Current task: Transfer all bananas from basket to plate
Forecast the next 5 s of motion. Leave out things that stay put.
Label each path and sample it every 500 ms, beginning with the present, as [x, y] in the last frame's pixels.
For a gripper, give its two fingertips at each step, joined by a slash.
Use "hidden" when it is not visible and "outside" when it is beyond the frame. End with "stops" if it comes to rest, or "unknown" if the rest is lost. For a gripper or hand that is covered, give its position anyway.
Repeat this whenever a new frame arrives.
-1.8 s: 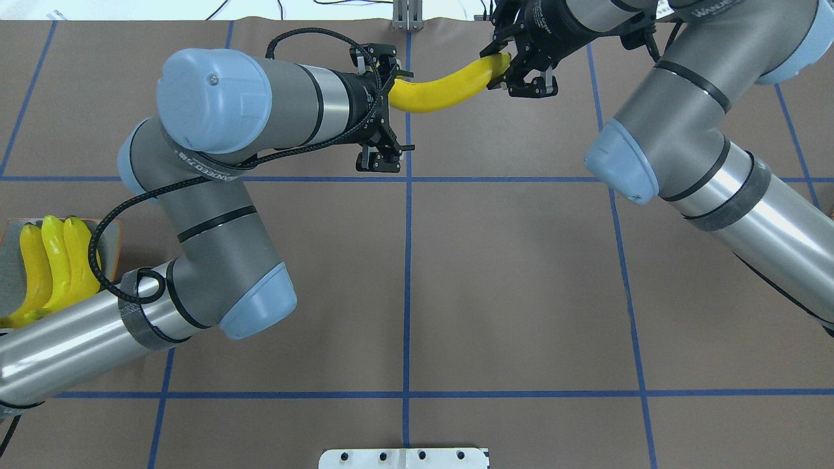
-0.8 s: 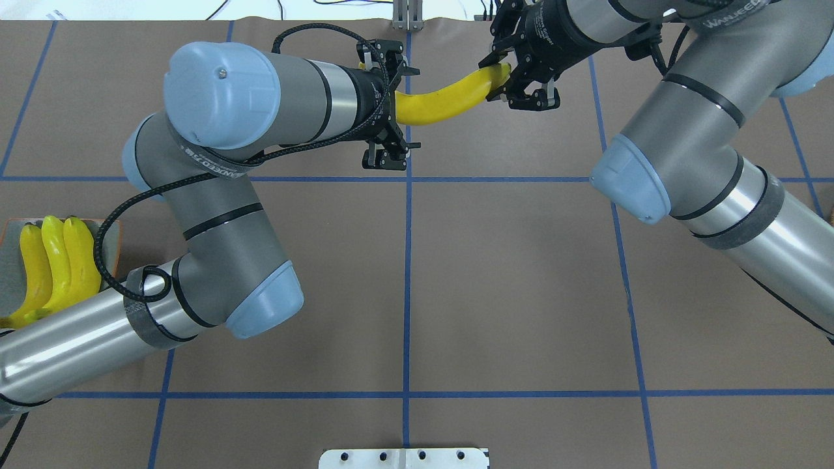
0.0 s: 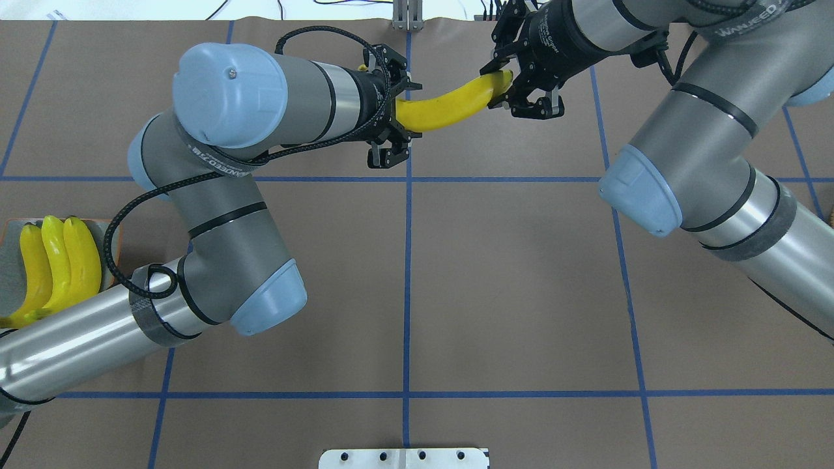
yellow banana: [433, 109] [432, 107] [426, 111] [367, 156] [267, 220] [149, 233] [27, 213] hidden hidden hidden hidden
robot's left gripper: [415, 135]/[415, 85] [416, 128]/[417, 96] [411, 131]/[413, 100] [352, 166]/[359, 138] [253, 219]/[269, 199] [148, 223]/[167, 212] [26, 202]/[42, 195] outside outside outside outside
robot's right gripper: [486, 77]/[494, 105] [489, 76]/[497, 104] [502, 57]/[519, 118] [533, 57]/[553, 119] [557, 73]/[584, 127] [569, 85]/[603, 131] [575, 95]/[613, 135] stops

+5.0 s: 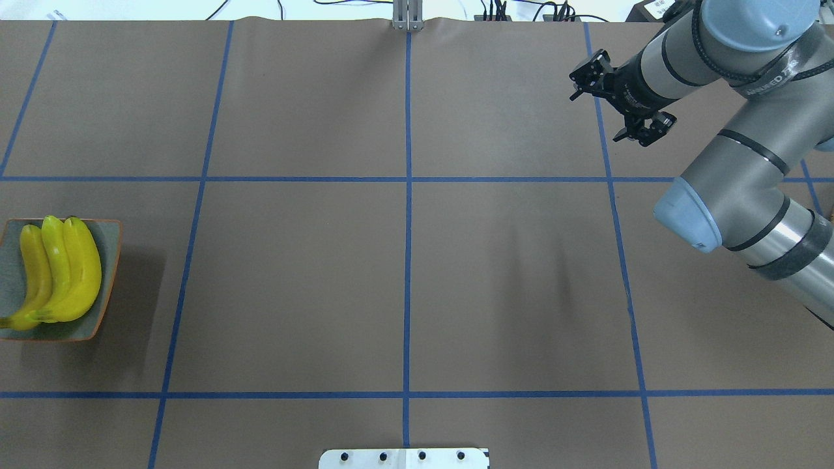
robot's left gripper: outside outside/[7, 265] [5, 266]/[14, 267] [9, 268]/[19, 269] [5, 261]/[22, 264] outside/[6, 244] outside outside outside outside outside
robot's right gripper: [576, 99]/[616, 136] [575, 98]/[614, 135] [575, 98]/[614, 135] [575, 97]/[614, 135] [573, 96]/[613, 134] [576, 97]/[616, 134] [605, 95]/[646, 131] [684, 100]/[735, 121] [780, 117]/outside outside outside

